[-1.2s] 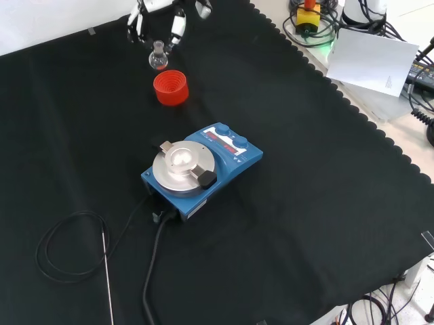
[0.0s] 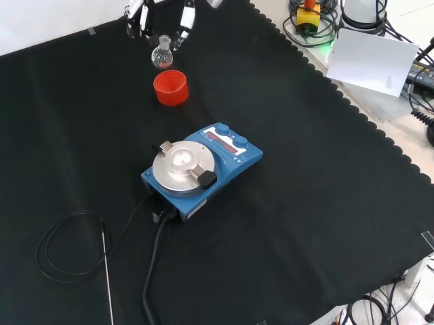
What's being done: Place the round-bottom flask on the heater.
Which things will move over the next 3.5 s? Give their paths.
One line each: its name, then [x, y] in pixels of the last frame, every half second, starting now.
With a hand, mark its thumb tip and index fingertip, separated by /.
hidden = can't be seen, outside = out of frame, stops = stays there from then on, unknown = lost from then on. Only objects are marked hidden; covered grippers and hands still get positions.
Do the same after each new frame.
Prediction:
clear glass round-bottom flask: [162, 54] [170, 81] [178, 108] [180, 121] [182, 130] [184, 138] [184, 145] [181, 149]
white and black robot hand: [174, 47]/[155, 42] [184, 73]/[163, 69] [194, 98]/[171, 97] [195, 112]/[172, 111] [197, 121]/[173, 121] [198, 129]/[175, 131] [197, 135]/[174, 137] [194, 139]/[171, 141]

